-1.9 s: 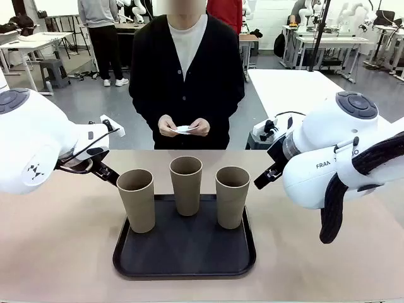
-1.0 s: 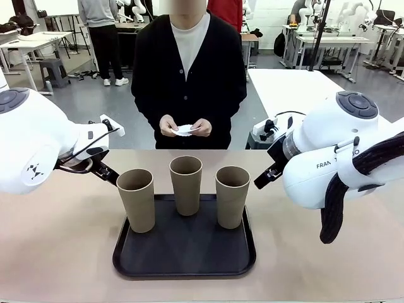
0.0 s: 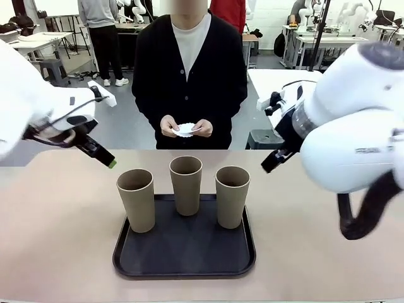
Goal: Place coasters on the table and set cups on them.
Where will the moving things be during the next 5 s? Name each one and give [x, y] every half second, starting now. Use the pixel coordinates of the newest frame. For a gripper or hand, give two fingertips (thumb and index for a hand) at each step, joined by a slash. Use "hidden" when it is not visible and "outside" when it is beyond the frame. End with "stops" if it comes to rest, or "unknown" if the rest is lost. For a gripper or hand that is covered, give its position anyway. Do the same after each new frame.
white scalloped coaster: [182, 133] [182, 133] [182, 134] [182, 133] [182, 133] [183, 133] [169, 132] [112, 153] [80, 176] stops
white scalloped coaster: [189, 129] [189, 129] [189, 129] [188, 128] [188, 128] [189, 129] [190, 128] [193, 128] [195, 128] [189, 129] [178, 129]
white scalloped coaster: [188, 128] [188, 128] [188, 128] [188, 128] [187, 128] [188, 128] [190, 128] [192, 127] [195, 127] [188, 128] [177, 129]
hand on the left: [178, 130]/[178, 134] [178, 130]/[178, 134] [178, 131]/[178, 134] [178, 130]/[178, 134] [177, 130]/[177, 134] [177, 130]/[178, 134] [162, 130]/[163, 134] [106, 149]/[102, 149] [77, 172]/[64, 168] [146, 146]/[141, 137] [168, 131]/[166, 133]
hand on the right: [193, 129]/[191, 133] [193, 129]/[191, 133] [193, 129]/[191, 133] [192, 129]/[191, 132] [192, 128]/[191, 132] [193, 128]/[192, 132] [194, 128]/[192, 132] [196, 127]/[194, 131] [199, 127]/[196, 131] [192, 127]/[191, 132] [181, 128]/[179, 132]
robot's left gripper: [116, 165]/[94, 150] [74, 186]/[52, 166] [74, 182]/[52, 165] [33, 145]/[29, 159] [5, 133]/[5, 160] outside stops
robot's right gripper: [287, 153]/[264, 169] [334, 164]/[306, 186] [328, 161]/[299, 178] [375, 163]/[361, 146] [394, 165]/[395, 133] outside outside stops

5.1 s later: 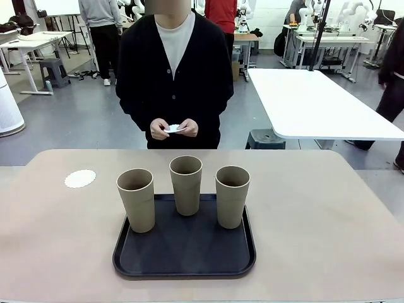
white scalloped coaster: [175, 129] [176, 129] [180, 130] [189, 130] [194, 129] stops
white scalloped coaster: [175, 129] [176, 129] [179, 129] [188, 129] [193, 129] stops
hand on the left: [169, 129]/[168, 134] [170, 129]/[170, 134] [174, 129]/[174, 133] [182, 129]/[182, 134] [186, 128]/[187, 133] stops
hand on the right: [178, 128]/[177, 133] [179, 129]/[178, 133] [183, 129]/[182, 133] [193, 129]/[191, 134] [199, 128]/[197, 133] stops
robot's left gripper: outside [32, 110]/[20, 113] [48, 134]/[35, 110] [56, 156]/[46, 133] [55, 155]/[50, 130] [64, 174]/[81, 146] [87, 192]/[104, 167] [93, 198]/[108, 177] [92, 198]/[107, 177] [92, 198]/[107, 177] [105, 196]/[117, 175]

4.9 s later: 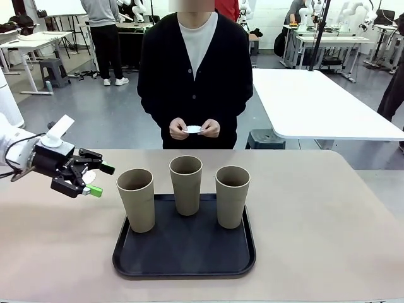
tan cup: [137, 200] [137, 200] [137, 200] [137, 200] [137, 200] [138, 200] [139, 201] [135, 196] [113, 173] [91, 149] [79, 136]
robot's left gripper: [103, 194]/[115, 173] [109, 209]/[125, 187] [114, 213]/[131, 191] [121, 213]/[138, 191] [125, 212]/[142, 191] [130, 212]/[147, 191] [134, 216]/[151, 195] [147, 214]/[153, 206] [138, 215]/[153, 199] [99, 171]/[115, 152] [83, 154]/[97, 136]

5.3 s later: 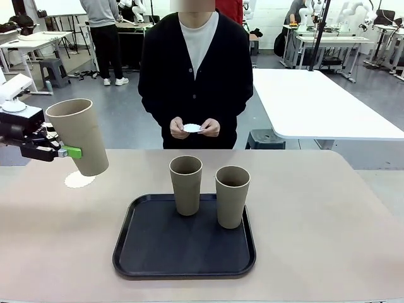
tan cup: [79, 136] [62, 125] [55, 123] [56, 124] [64, 135] [65, 142] [67, 149] [68, 153] [69, 156] [70, 158] [71, 159]
robot's left gripper: [83, 155]/[98, 137] [68, 141]/[76, 124] [63, 137]/[68, 123] [63, 137]/[68, 124] [69, 147]/[75, 135] [74, 154]/[79, 142] [71, 162]/[78, 150] [72, 165]/[80, 153] [75, 168]/[82, 156] [74, 169]/[82, 157] [74, 171]/[82, 159]

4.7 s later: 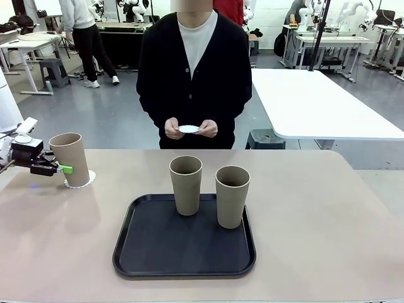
robot's left gripper: [74, 170]/[82, 158] [74, 172]/[83, 158] [71, 174]/[81, 158] [68, 176]/[78, 160] [53, 175]/[62, 158] [13, 137]/[12, 117] outside [14, 155]/[13, 138] [10, 152]/[7, 136] [20, 158]/outside outside

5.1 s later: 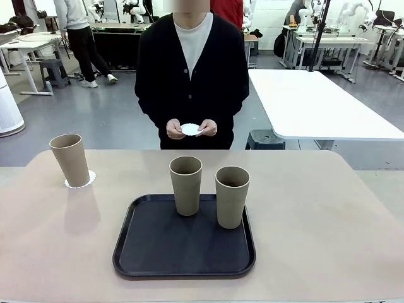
white scalloped coaster: [193, 130] [193, 130] [198, 130] [222, 139] [270, 163] [299, 178] stops
white scalloped coaster: [191, 129] [191, 129] [193, 128] [193, 127] [195, 126] [196, 126] [198, 126] [186, 127] [181, 128] [181, 128] [187, 129]
hand on the left: [181, 131]/[185, 134] [182, 130]/[185, 134] [183, 129]/[187, 133] [183, 127]/[188, 131] [185, 126]/[190, 131] [186, 126]/[191, 131] [188, 127]/[192, 131] [179, 129]/[183, 131] [174, 129]/[177, 133] [174, 129]/[178, 133] [180, 130]/[184, 134]
hand on the right: [199, 129]/[196, 135] [200, 129]/[197, 135] [205, 129]/[201, 133] [228, 137]/[227, 140] [274, 161]/[281, 158] [300, 176]/[316, 171] [214, 128]/[208, 140] [189, 131]/[194, 128] [184, 133]/[187, 129] [184, 133]/[188, 129] [191, 133]/[194, 129]
robot's right gripper: outside outside outside outside outside outside outside outside/[402, 127] [357, 144]/[352, 149] [350, 154]/[353, 169] [346, 160]/[354, 177]

